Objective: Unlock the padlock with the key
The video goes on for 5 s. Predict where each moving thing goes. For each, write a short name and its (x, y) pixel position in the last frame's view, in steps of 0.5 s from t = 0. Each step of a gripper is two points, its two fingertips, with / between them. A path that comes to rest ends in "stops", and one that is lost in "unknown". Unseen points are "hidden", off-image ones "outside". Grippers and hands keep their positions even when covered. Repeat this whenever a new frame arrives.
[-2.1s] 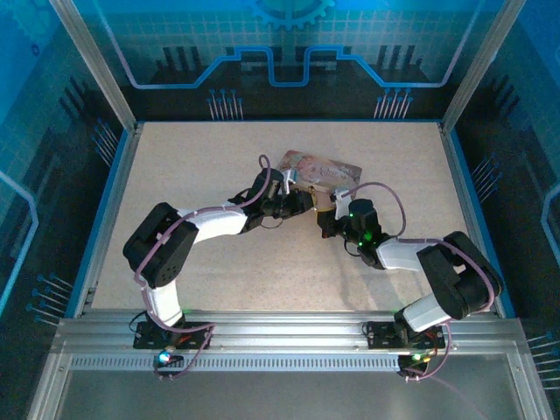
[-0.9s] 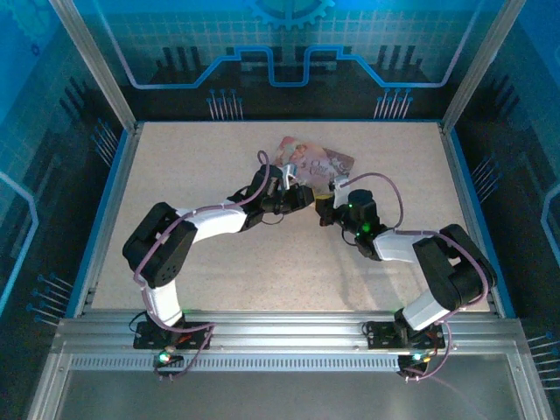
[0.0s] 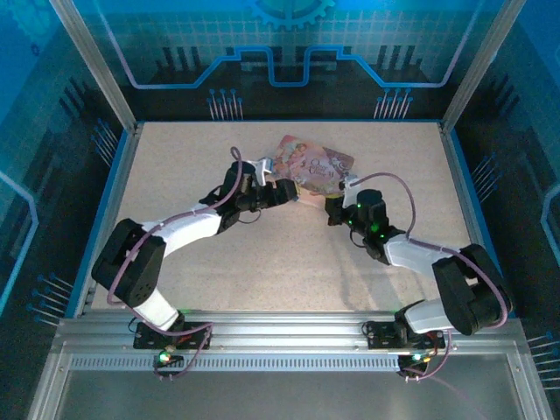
pink princess box: (311, 171) (309, 172) (308, 172) (306, 174) (305, 177) (300, 191) (300, 198) stops
small padlock: (297, 192) (298, 197) (294, 195) (294, 197) (294, 201) (291, 217) (291, 224) stops
robot's left gripper: (284, 193)/(297, 189) (271, 194)/(288, 196) (254, 168)/(274, 166) (261, 167)/(280, 166) (262, 169)/(280, 168) (252, 188)/(271, 188) (245, 171)/(266, 172) (250, 175)/(265, 175) (283, 187)/(293, 187) (291, 187)/(298, 187) (296, 186)/(297, 186)
robot's right gripper: (327, 197)/(327, 197) (314, 155)/(314, 155) (311, 173)/(311, 173) (308, 178)/(308, 178) (307, 181)/(307, 181) (301, 199)/(301, 199) (305, 207)/(305, 207) (309, 199)/(309, 199) (304, 197)/(304, 197) (298, 199)/(298, 199) (297, 196)/(297, 196)

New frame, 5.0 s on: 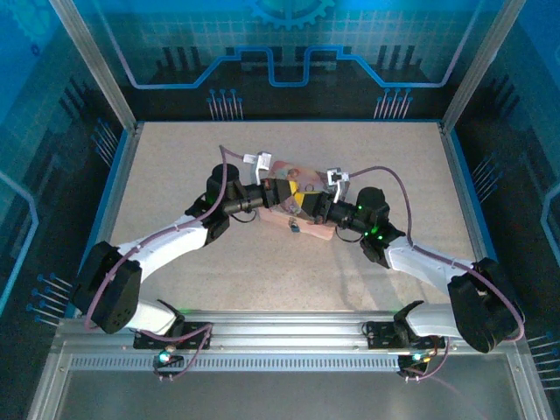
small key: (293, 193) (304, 192) (296, 190) (293, 190) (292, 192) (293, 192) (299, 192) (304, 194) hidden hidden hidden
robot's left gripper: (297, 186)/(297, 186) (296, 183)/(297, 183) (297, 185)/(297, 185) (297, 185)/(297, 185) (297, 184)/(297, 184) (297, 184)/(297, 184) (277, 179)/(287, 181) (256, 225)/(271, 226) (270, 229)/(286, 234) (280, 229)/(295, 237) (286, 226)/(299, 233)
robot's right gripper: (297, 196)/(297, 196) (307, 194)/(311, 192) (299, 192)/(301, 188) (295, 193)/(297, 189) (294, 196)/(296, 193) (295, 194)/(295, 194) (300, 197)/(300, 197) (309, 196)/(309, 196) (311, 203)/(311, 203) stops

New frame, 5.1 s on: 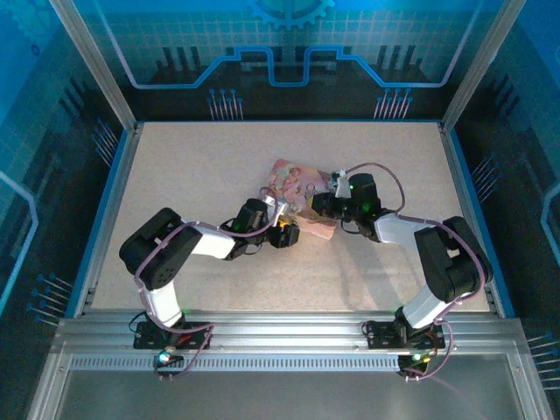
pink princess box: (302, 199) (302, 199) (303, 198) (304, 197) (305, 197) (310, 195) stops
robot's left gripper: (287, 226)/(299, 232) (289, 226)/(300, 231) (290, 223)/(300, 227) (290, 223)/(298, 226) (293, 223)/(299, 225) (298, 222)/(304, 222) stops
robot's right gripper: (310, 202)/(310, 202) (309, 202)/(310, 202) (310, 201)/(310, 201) (308, 201)/(308, 201) (310, 204)/(310, 204) (320, 228)/(320, 228) (316, 238)/(316, 238) (315, 234)/(315, 234) (317, 230)/(317, 230) (313, 231)/(313, 231) (312, 230)/(312, 230)

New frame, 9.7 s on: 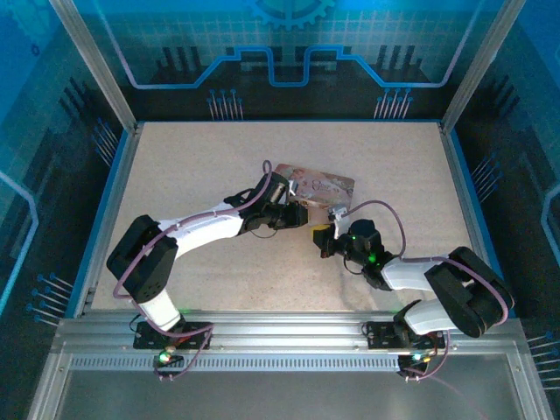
small key: (312, 227) (311, 225) (310, 223) (309, 222) (308, 220) (308, 219) (309, 218) stops
robot's right gripper: (312, 229)/(312, 229) (313, 228)/(313, 228) (313, 226)/(313, 226) (312, 225)/(312, 225) (311, 224)/(311, 224) (310, 223)/(310, 223) (311, 222)/(311, 222) stops

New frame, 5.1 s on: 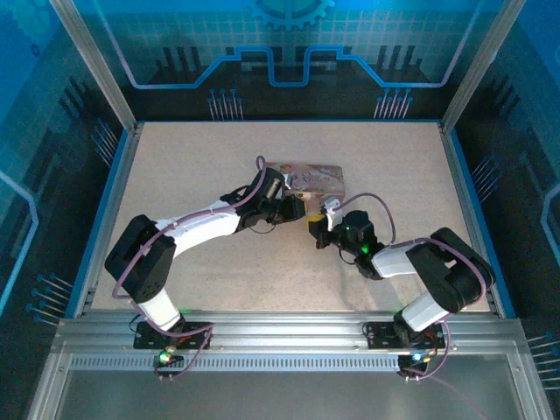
pink princess box: (304, 187) (305, 188) (305, 188) (304, 188) (304, 188) (304, 187) (306, 188) (306, 190) (302, 193) (296, 196) (293, 198)
robot's left gripper: (300, 213)/(304, 212) (301, 213)/(305, 212) (301, 213)/(305, 212) (301, 214)/(305, 213) (301, 213)/(305, 212) (301, 213)/(305, 212) (302, 212)/(306, 211) (302, 214)/(306, 213) (297, 217)/(301, 216) (282, 222)/(286, 222) (276, 223)/(281, 223)
robot's right gripper: (308, 219)/(308, 219) (309, 219)/(309, 219) (310, 218)/(310, 218) (312, 219)/(312, 219) (309, 219)/(309, 219) (310, 218)/(310, 218) (312, 217)/(312, 217) (312, 221)/(312, 221) (309, 229)/(309, 229) (312, 227)/(312, 227) (295, 194)/(295, 194)

